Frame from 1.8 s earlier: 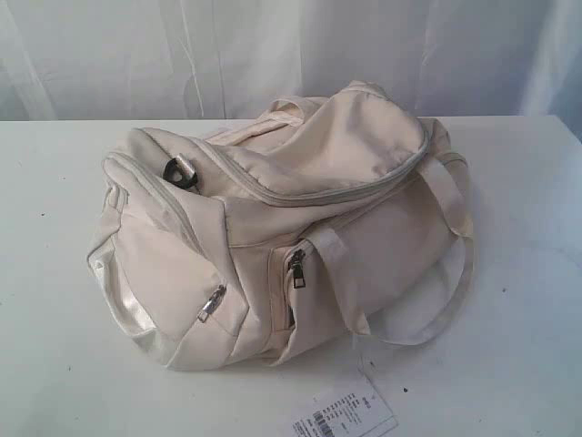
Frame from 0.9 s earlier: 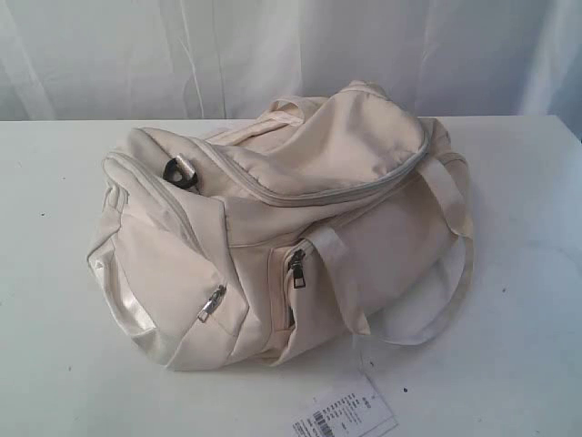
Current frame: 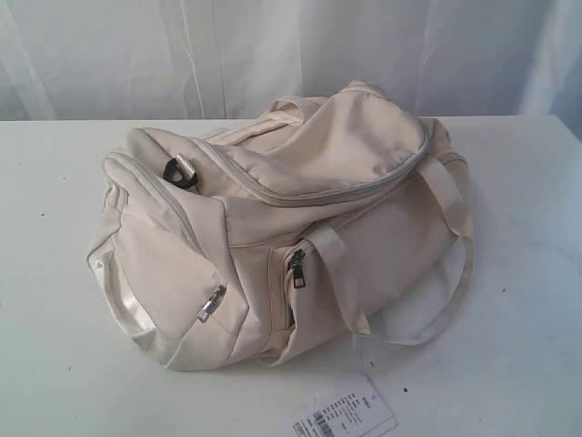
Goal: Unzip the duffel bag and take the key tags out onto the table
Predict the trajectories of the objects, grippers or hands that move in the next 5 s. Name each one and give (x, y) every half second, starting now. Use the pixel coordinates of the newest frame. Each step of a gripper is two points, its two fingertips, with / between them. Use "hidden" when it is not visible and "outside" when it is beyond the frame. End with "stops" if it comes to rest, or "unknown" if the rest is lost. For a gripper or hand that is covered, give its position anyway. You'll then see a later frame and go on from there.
cream duffel bag: (278, 229) (278, 229) (278, 229) (278, 229) (278, 229) (278, 229) (282, 233) (244, 269) (221, 278) (207, 284) (207, 284)
left gripper: outside outside outside outside (121, 198)/(121, 217) (223, 225)/(223, 240) (227, 267)/(226, 280) (98, 351)/(89, 369) (58, 324)/(47, 342) (41, 265)/(30, 283) (63, 215)/(52, 234)
right gripper: outside outside outside outside (555, 119)/(562, 124) (484, 141)/(487, 150) (469, 143)/(471, 152) (469, 145)/(471, 154) (470, 145)/(472, 154) (470, 147)/(472, 156) (445, 118)/(447, 127)

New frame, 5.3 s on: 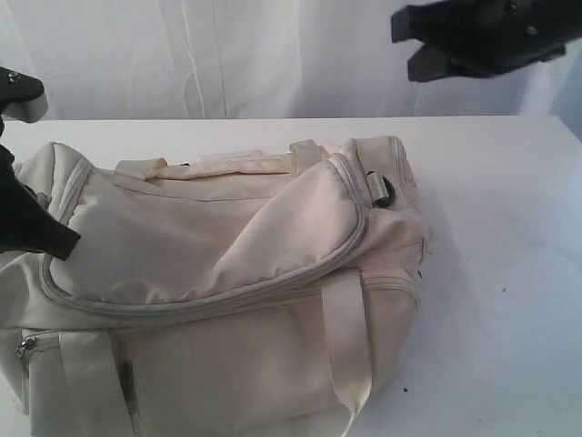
left gripper: (79, 237)/(67, 258) (96, 246)/(81, 269) (96, 247)/(80, 270) (96, 248)/(81, 271) (106, 228)/(94, 251) (173, 138)/(169, 157) (279, 114)/(276, 127) (312, 116)/(311, 127) (326, 139)/(325, 150) (325, 133)/(324, 143) (311, 108)/(310, 119)
right gripper: (408, 71)/(412, 79) (301, 86)/(338, 90) (291, 157)/(326, 158) (294, 105)/(311, 110) (295, 64)/(300, 71) (308, 62)/(314, 70) (371, 53)/(378, 59) (390, 12)/(397, 15) (390, 14)/(396, 17) (386, 43)/(393, 50) (386, 76)/(393, 83)

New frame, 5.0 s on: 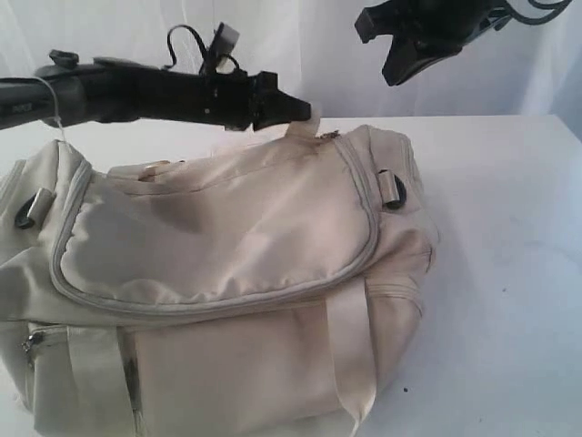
left gripper: (310, 106)/(309, 117) (298, 86)/(296, 100) (296, 84)/(295, 97) (296, 86)/(294, 99) (296, 86)/(294, 100) (297, 92)/(295, 106) (299, 98)/(296, 112) stops
right gripper: (386, 78)/(393, 85) (338, 97)/(367, 100) (307, 109)/(341, 110) (313, 107)/(324, 113) (318, 84)/(325, 91) (333, 105)/(339, 113) (357, 151)/(362, 161) (383, 177)/(388, 190) (403, 185)/(410, 205) (384, 199)/(394, 218) (373, 208)/(380, 228)

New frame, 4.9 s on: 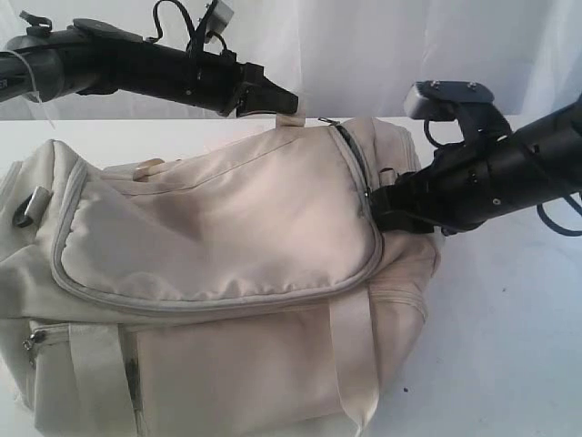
left gripper: (298, 98)/(296, 112) (298, 98)/(296, 112) (298, 98)/(295, 112) (297, 99)/(295, 113) (297, 99)/(295, 113) (298, 96)/(295, 110) (288, 55)/(282, 72) (268, 93)/(258, 116) (330, 322)/(306, 415) (366, 347)/(391, 430) (398, 347)/(415, 419)
right gripper: (373, 209)/(380, 229) (376, 205)/(383, 224) (404, 231)/(410, 249) (399, 295)/(406, 314) (373, 340)/(380, 360) (368, 299)/(374, 318) (375, 232)/(382, 253) (503, 222)/(513, 242) (500, 200)/(508, 217) (396, 195)/(421, 201) (356, 200)/(396, 209)

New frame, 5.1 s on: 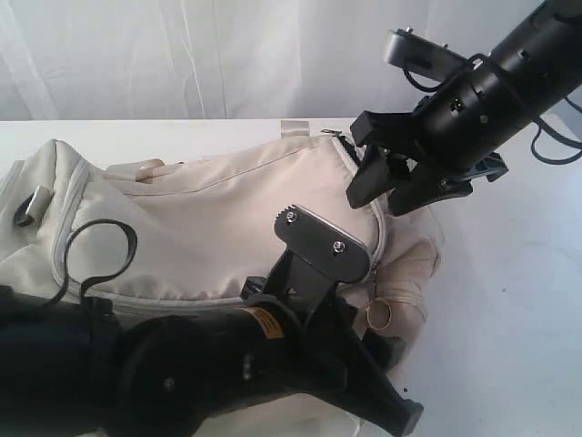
left gripper: (402, 347)/(416, 417) (397, 335)/(418, 404) (396, 332)/(418, 401) (400, 323)/(436, 401) (402, 343)/(436, 430) (413, 371)/(422, 435) (393, 341)/(402, 417) (393, 328)/(402, 404) (402, 322)/(427, 381) (414, 315)/(446, 382) (425, 315)/(447, 395)
right gripper: (352, 201)/(394, 210) (349, 201)/(390, 211) (343, 214)/(389, 224) (349, 218)/(386, 224) (349, 218)/(386, 224) (349, 219)/(386, 226) (349, 219)/(386, 226) (348, 218)/(386, 226) (349, 218)/(386, 225) (352, 216)/(386, 223) (360, 212)/(387, 218)

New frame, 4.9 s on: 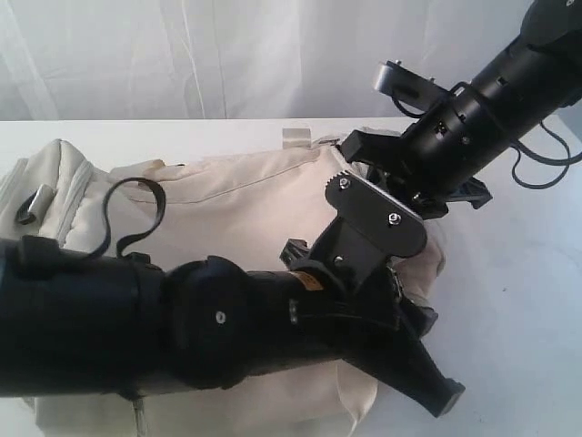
left gripper: (433, 318)/(455, 399) (391, 303)/(415, 382) (366, 277)/(386, 361) (326, 291)/(338, 383) (282, 306)/(283, 403) (224, 313)/(208, 417) (151, 300)/(113, 409) (74, 268)/(43, 370) (14, 233)/(17, 319) (29, 195)/(20, 291) (91, 269)/(53, 370)
right gripper: (359, 212)/(387, 218) (362, 212)/(387, 217) (362, 215)/(387, 218) (361, 221)/(390, 218) (362, 225)/(393, 219) (364, 227)/(395, 220) (366, 228)/(397, 222) (373, 229)/(403, 223) (383, 230)/(412, 224) (378, 227)/(407, 221) (378, 228)/(407, 221)

